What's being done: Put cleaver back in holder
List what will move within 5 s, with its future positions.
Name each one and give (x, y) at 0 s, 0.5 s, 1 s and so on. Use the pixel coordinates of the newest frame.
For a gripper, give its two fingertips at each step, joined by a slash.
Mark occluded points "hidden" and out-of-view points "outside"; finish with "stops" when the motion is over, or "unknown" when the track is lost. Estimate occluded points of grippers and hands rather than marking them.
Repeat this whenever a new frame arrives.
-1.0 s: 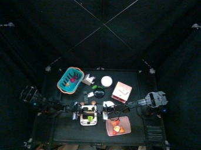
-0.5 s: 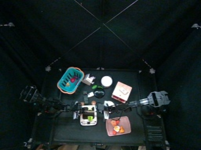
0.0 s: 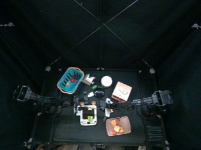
toy cleaver: (90, 107) (91, 97) (89, 84) (89, 81) stops
robot's left gripper: (88, 102)/(88, 109) (80, 91)/(81, 98) (79, 91)/(80, 98) (79, 92)/(80, 99) stops
robot's right gripper: (98, 111)/(99, 109) (98, 102)/(99, 100) (99, 91)/(100, 89) (97, 86)/(98, 85) (97, 83)/(98, 81) stops

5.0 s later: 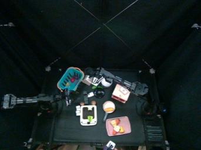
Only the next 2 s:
robot's right gripper: (96, 83)/(97, 81) (96, 82)/(96, 81) (94, 82)/(96, 80) (93, 81)/(94, 79) (91, 80)/(92, 78)

